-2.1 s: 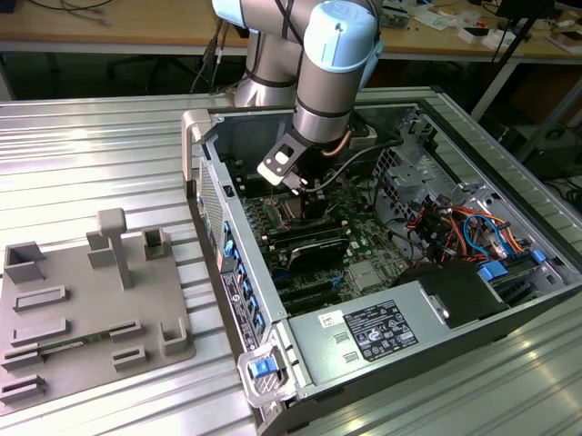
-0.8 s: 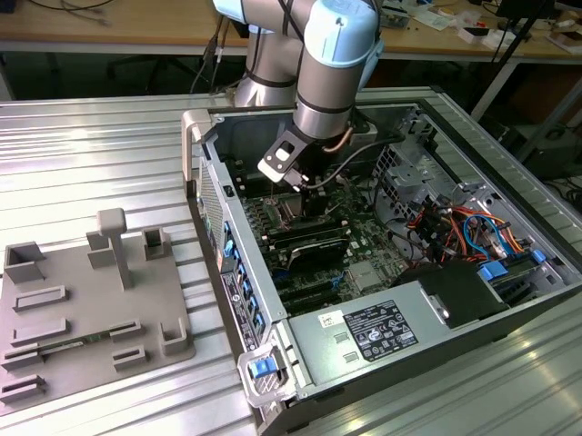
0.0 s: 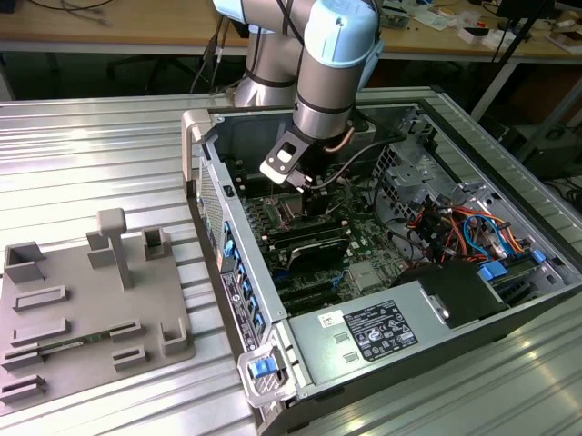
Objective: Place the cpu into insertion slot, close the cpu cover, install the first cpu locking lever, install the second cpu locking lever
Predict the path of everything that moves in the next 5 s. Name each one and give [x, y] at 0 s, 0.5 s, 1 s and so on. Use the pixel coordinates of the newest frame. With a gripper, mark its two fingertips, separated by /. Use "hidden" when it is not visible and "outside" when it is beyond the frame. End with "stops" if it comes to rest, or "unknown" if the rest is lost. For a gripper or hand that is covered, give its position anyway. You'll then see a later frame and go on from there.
gripper: [309, 214]/[298, 188] [310, 216]/[297, 187] [309, 215]/[297, 190] [308, 215]/[298, 190] [308, 214]/[298, 192] [308, 214]/[298, 192] [308, 214]/[298, 191] [309, 216]/[297, 189] [310, 214]/[298, 187] [310, 209]/[300, 187] [306, 200]/[305, 197]

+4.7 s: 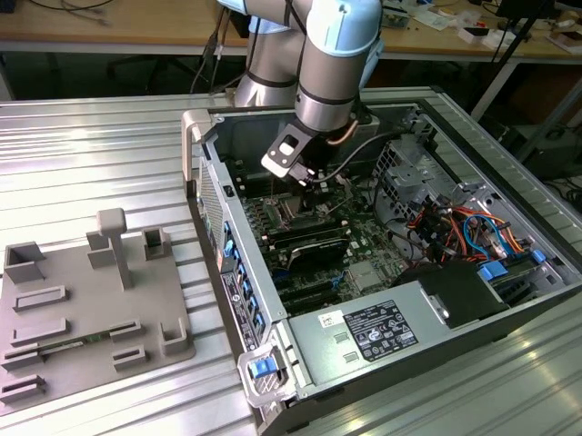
gripper: [309, 207]/[301, 190] [306, 198]/[306, 198] [306, 198]/[306, 198] [306, 198]/[306, 198] [306, 198]/[306, 198] [307, 196]/[307, 196] [311, 195]/[311, 195] [312, 195]/[312, 194] [313, 191]/[313, 191] [315, 188]/[315, 187] [315, 187]/[315, 187]

